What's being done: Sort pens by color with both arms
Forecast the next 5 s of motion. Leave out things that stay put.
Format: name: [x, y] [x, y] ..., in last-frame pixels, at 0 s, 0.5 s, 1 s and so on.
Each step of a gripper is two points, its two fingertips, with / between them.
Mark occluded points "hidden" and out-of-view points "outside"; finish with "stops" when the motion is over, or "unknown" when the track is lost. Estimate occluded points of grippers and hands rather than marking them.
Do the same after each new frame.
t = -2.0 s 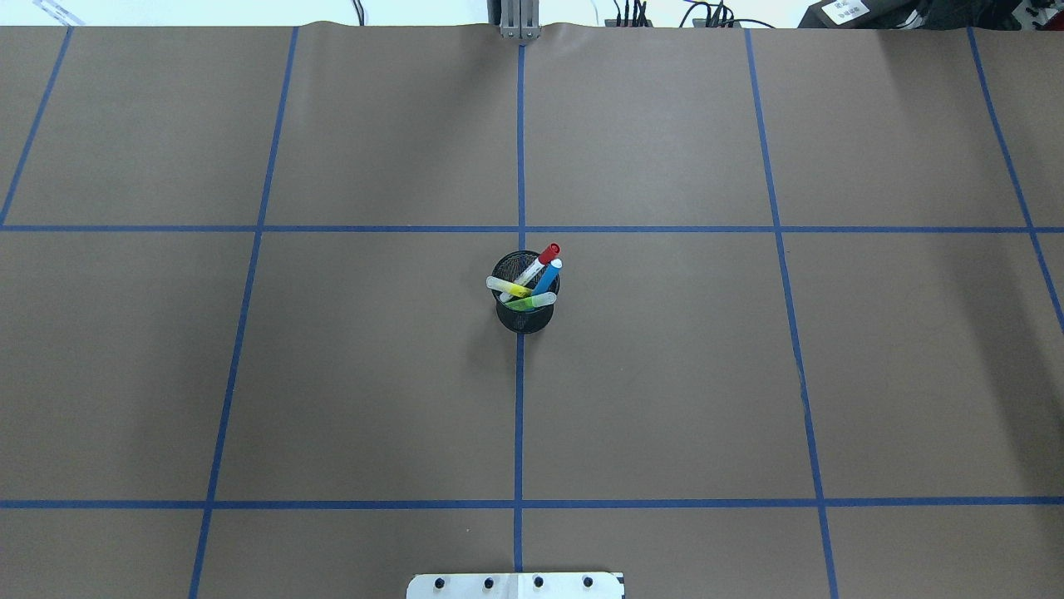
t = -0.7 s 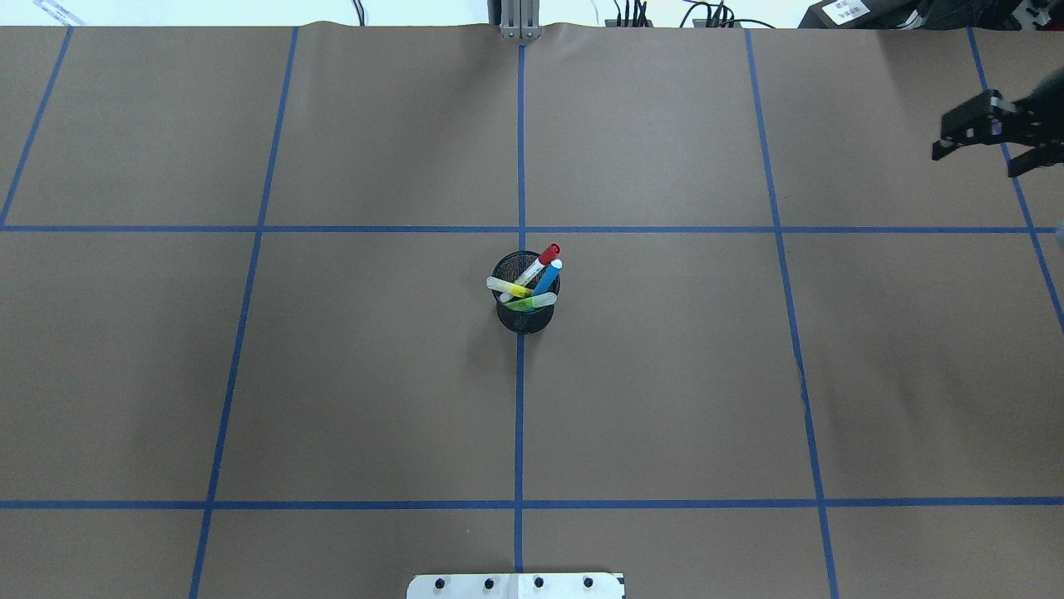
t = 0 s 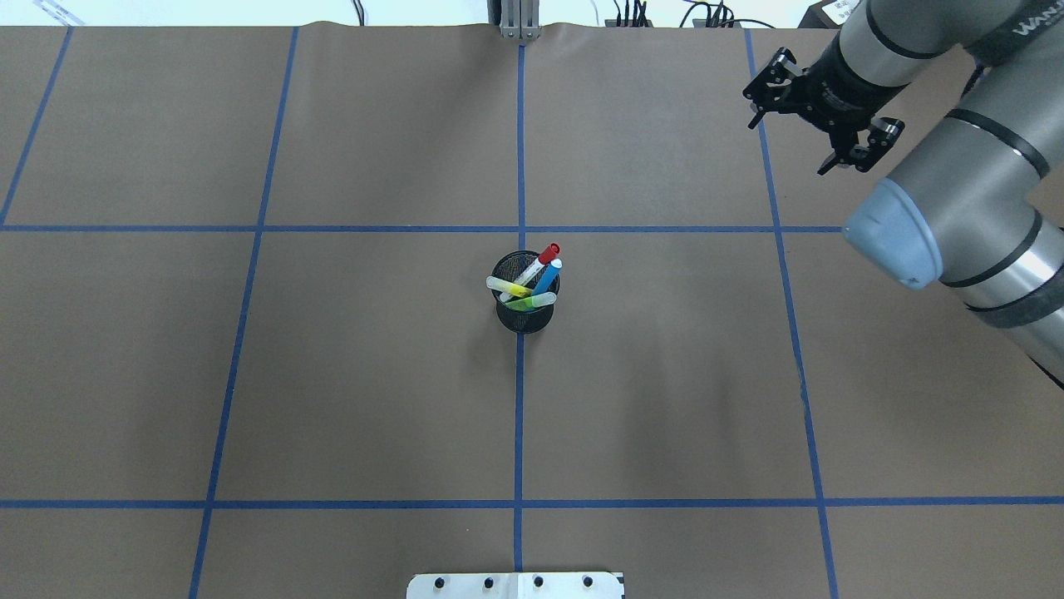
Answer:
robot's right gripper: [755, 127]/[819, 168] [689, 168]/[749, 214] [645, 239]/[707, 278] [603, 268]/[664, 300] [576, 260]/[636, 287] [557, 250]/[611, 273] [549, 245]/[604, 267] [563, 254]/[618, 276] [557, 256]/[612, 278] [561, 263]/[616, 285] [566, 264]/[621, 283]

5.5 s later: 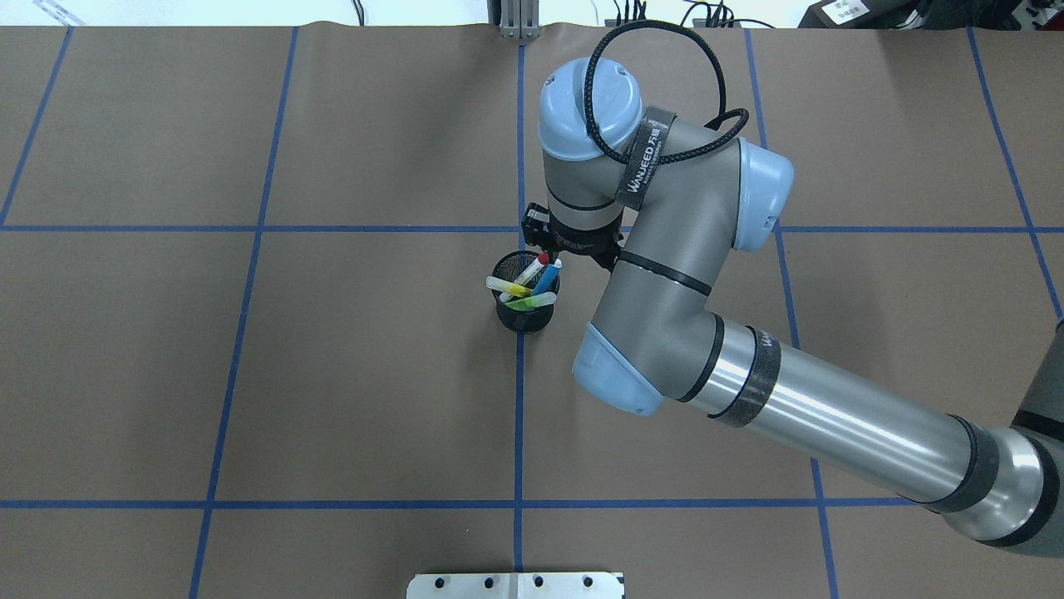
robot's left gripper: outside outside outside outside outside outside outside outside [39, 132]/[115, 122] [143, 165]/[217, 149] [191, 182]/[266, 164]
robot's right gripper: [557, 259]/[612, 278] [562, 257]/[617, 275] [547, 248]/[601, 266] [544, 259]/[587, 273] [543, 269]/[583, 281] [547, 271]/[580, 281] [549, 261]/[582, 271] [551, 252]/[582, 263] [552, 252]/[582, 264] [537, 248]/[565, 261] [527, 253]/[556, 267]

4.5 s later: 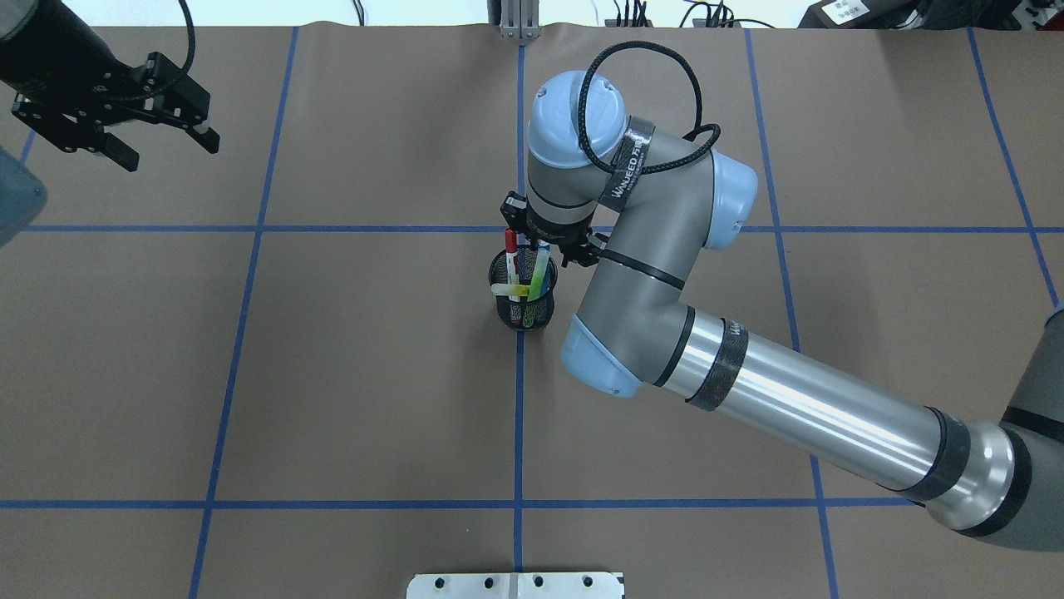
blue highlighter pen: [535, 281] [534, 281] [533, 281] [533, 281] [548, 268] [582, 232] [618, 193] [683, 140] [721, 108] hidden hidden
robot's left gripper: [143, 165]/[217, 149] [191, 182]/[266, 164] [195, 181]/[271, 163] [235, 185]/[311, 165] [279, 188]/[354, 167] [290, 188]/[365, 167] [340, 185]/[413, 161] [404, 187]/[475, 162] [462, 186]/[528, 159] [489, 215]/[550, 187] [497, 242]/[554, 215]
robot's right gripper: [537, 248]/[565, 261] [527, 253]/[556, 267] [532, 257]/[552, 267] [534, 261]/[547, 268] [543, 261]/[557, 269] [572, 239]/[587, 247] [621, 166]/[637, 175] [703, 81]/[718, 86] [731, 105]/[745, 109] [717, 116]/[729, 120] [721, 151]/[733, 154]

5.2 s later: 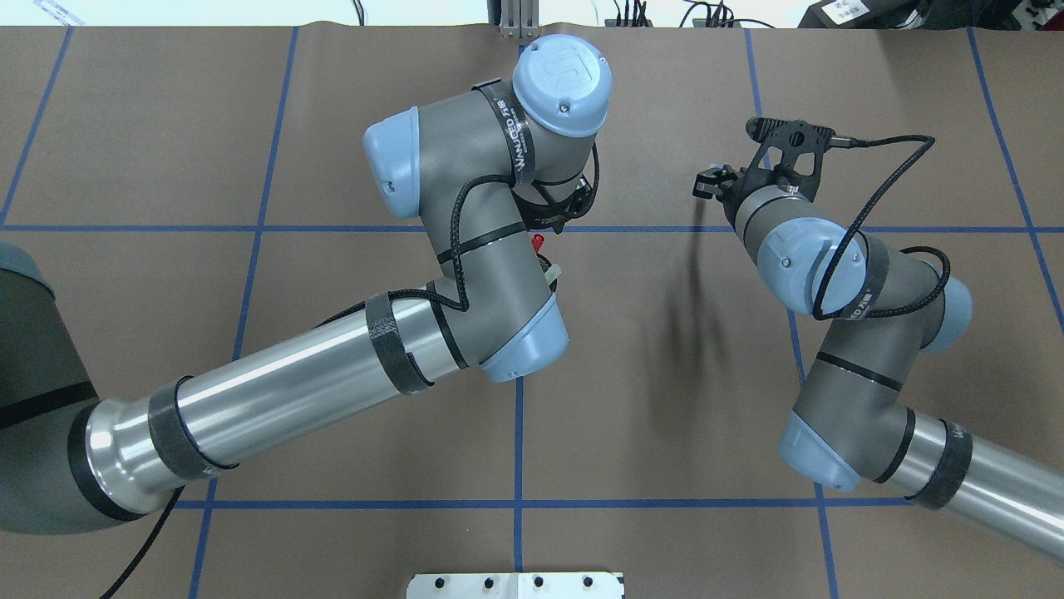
blue highlighter pen: hidden [725, 193] [710, 198] [702, 209] [696, 215] stops
white marker with red cap: [520, 273] [520, 273] [520, 273] [520, 273] [520, 273] [520, 273] hidden hidden hidden [532, 255] [544, 218]
robot's left gripper: [497, 254]/[553, 229] [503, 268]/[551, 246] [512, 265]/[547, 248] [511, 261]/[543, 246] [509, 260]/[541, 245] [506, 257]/[539, 241] [512, 254]/[533, 245] [516, 250]/[528, 244] [518, 244]/[528, 239] [516, 231]/[528, 226] [525, 192]/[538, 186]
robot's right gripper: [726, 170]/[738, 172] [731, 172]/[744, 171] [711, 182]/[724, 181] [706, 198]/[718, 197] [697, 206]/[714, 205] [674, 211]/[735, 210] [743, 229]/[807, 228] [817, 199]/[885, 202] [844, 181]/[919, 189] [845, 185]/[922, 194] [849, 165]/[926, 180]

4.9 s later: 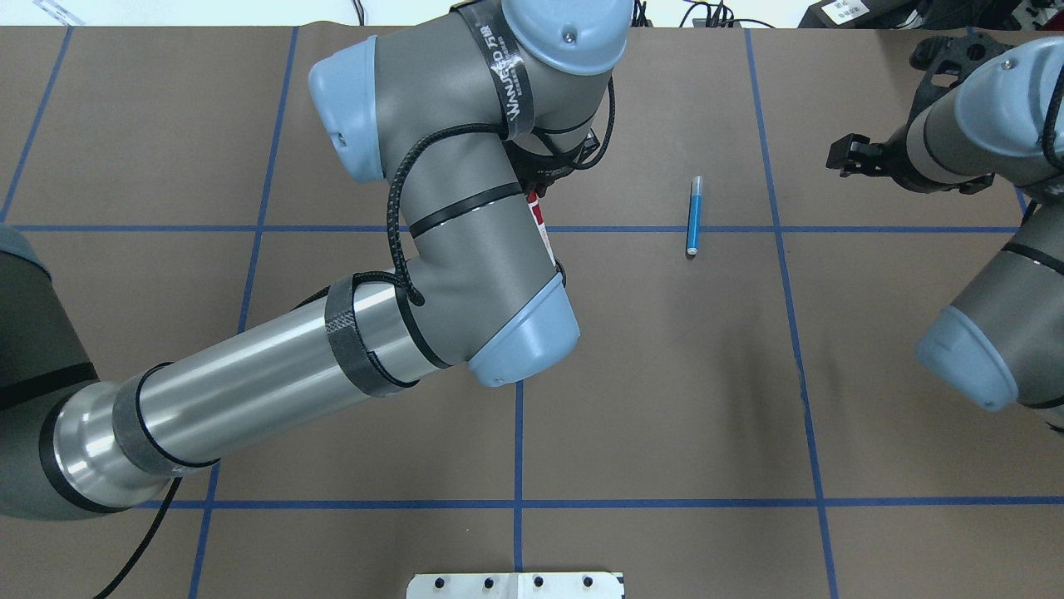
white marker with red cap: [540, 225] [570, 182] [614, 171] [639, 204] [639, 209] [623, 207] [624, 218] [653, 252] [669, 254] stops
robot's left gripper: [522, 199]/[535, 193] [551, 145]/[564, 138] [604, 152]/[616, 144] [633, 197]/[644, 189] [631, 186]/[640, 177] [602, 175]/[611, 167] [592, 166]/[611, 150] [591, 148]/[648, 102] [526, 110]/[591, 70] [415, 96]/[479, 67] [299, 111]/[367, 100]
robot's right gripper: [847, 170]/[924, 184] [895, 136]/[981, 148] [950, 167]/[1038, 170] [972, 181]/[1057, 173] [976, 177]/[1061, 167] [976, 173]/[1062, 164] [977, 169]/[1062, 160] [979, 166]/outside [979, 165]/outside [978, 165]/outside [922, 154]/[1009, 162]

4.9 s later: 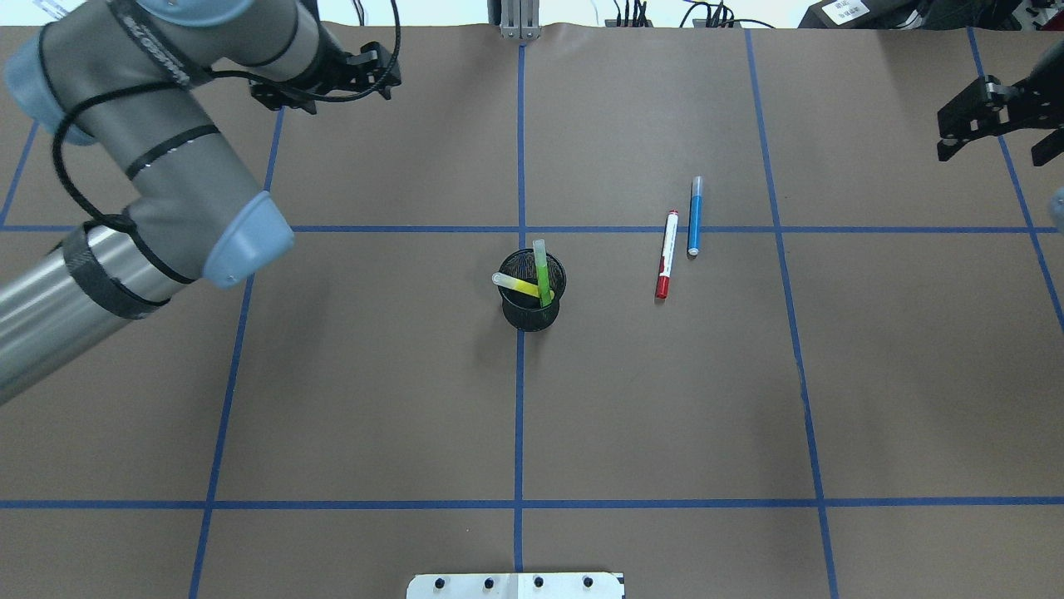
robot's left gripper: [320, 106]/[388, 92] [201, 147]/[270, 146] [101, 152]/[172, 163] [13, 166]/[82, 179] outside/[47, 193] outside/[26, 204] outside outside stops
robot's right gripper: [942, 156]/[1030, 160] [760, 140]/[834, 176] [658, 155]/[717, 204] [615, 173]/[672, 220] [592, 174]/[648, 218] [572, 178]/[633, 219] [558, 200]/[621, 237] [557, 211]/[621, 245] [560, 214]/[624, 248] stops

